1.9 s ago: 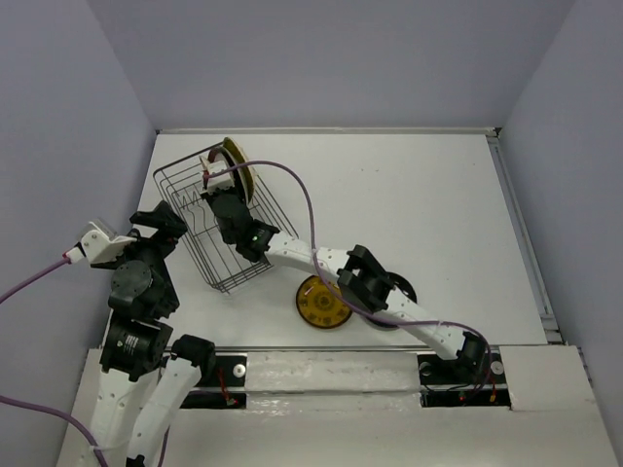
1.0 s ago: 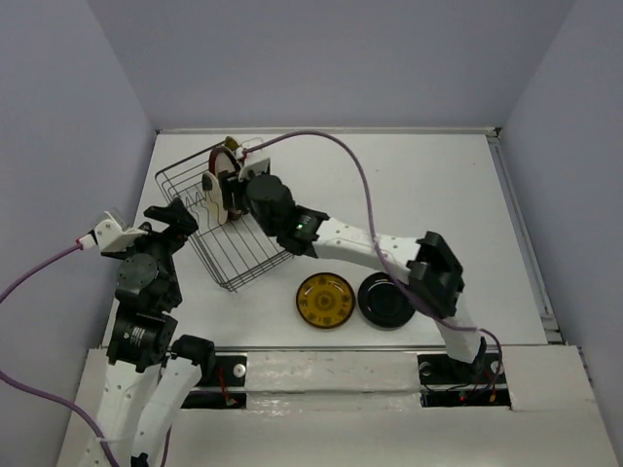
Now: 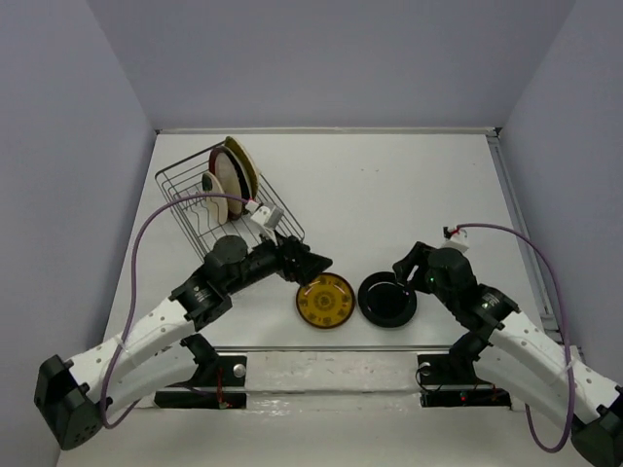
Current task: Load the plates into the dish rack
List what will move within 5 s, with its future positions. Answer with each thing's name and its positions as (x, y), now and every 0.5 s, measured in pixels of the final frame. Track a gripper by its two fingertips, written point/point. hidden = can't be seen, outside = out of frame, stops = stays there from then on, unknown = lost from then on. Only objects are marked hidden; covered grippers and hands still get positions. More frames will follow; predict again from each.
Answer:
black plate: (386, 300) (386, 300) (386, 300) (385, 287) (389, 245) (331, 222) (312, 234) (310, 240) (302, 245) (296, 242) (295, 251)
robot's left gripper: (308, 245)/(329, 258) (299, 241)/(326, 256) (268, 238)/(298, 254) (268, 243)/(297, 260) (280, 244)/(308, 256) (256, 225)/(288, 230) (257, 219)/(286, 227) (246, 186)/(276, 193) (282, 212)/(300, 220) (288, 219)/(289, 219) (286, 228)/(287, 228)
robot's right gripper: (394, 264)/(414, 271) (398, 288)/(416, 298) (402, 305)/(418, 316) (410, 298)/(410, 298) (415, 251)/(415, 251) (358, 220)/(358, 220) (338, 224)/(338, 224) (337, 231)/(337, 231) (327, 233)/(327, 233) (324, 232)/(330, 227) (310, 246)/(314, 232)

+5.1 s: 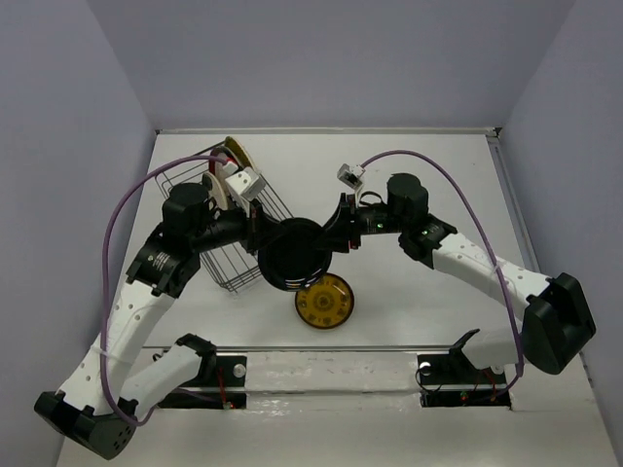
black plate: (295, 254) (258, 226) (204, 179) (205, 176) (204, 181) (203, 193) (204, 200) (204, 200) (204, 200) (204, 200) hidden
yellow patterned plate: (324, 301) (324, 301) (324, 301) (324, 301) (324, 301) (324, 301) (324, 301) (324, 301) (316, 303) (279, 239) (229, 188)
robot's left gripper: (286, 228)/(286, 229) (217, 184)/(254, 191) (157, 192)/(197, 187) (167, 194)/(205, 190) (167, 192)/(206, 188) (169, 194)/(207, 189) (177, 190)/(215, 187) (203, 187)/(239, 189) (202, 189)/(238, 192) (196, 195)/(232, 195) (137, 188)/(173, 183)
robot's right gripper: (310, 243)/(310, 240) (268, 213)/(268, 212) (217, 177)/(219, 176) (224, 175)/(225, 174) (220, 189)/(221, 188) (209, 201)/(228, 195) (255, 215)/(276, 206) (353, 298)/(374, 300) (340, 304)/(341, 304) (326, 239)/(326, 239) (243, 182)/(243, 182)

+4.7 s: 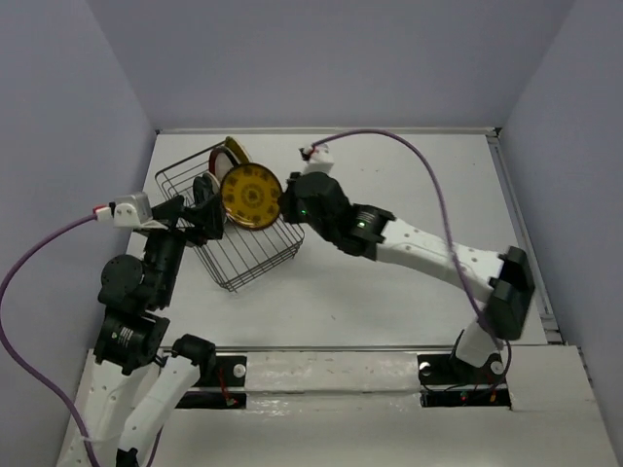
yellow patterned plate: (251, 196) (214, 183) (191, 181) (193, 192) (199, 200) (193, 195) (185, 196) (196, 182) (197, 184) (196, 204) (196, 204)
robot's left gripper: (181, 194)/(217, 191) (137, 189)/(173, 184) (145, 194)/(181, 189) (151, 193)/(187, 187) (151, 192)/(187, 186) (152, 193)/(189, 186) (154, 193)/(191, 186) (156, 189)/(192, 182) stops
robot's right gripper: (281, 196)/(281, 196) (228, 182)/(228, 182) (221, 186)/(221, 186) (217, 196)/(217, 196) (213, 223)/(222, 220) (206, 203)/(208, 202) (203, 204)/(205, 203) (211, 191)/(212, 191) (211, 194)/(212, 194) (202, 210)/(213, 207) (201, 215)/(232, 203)

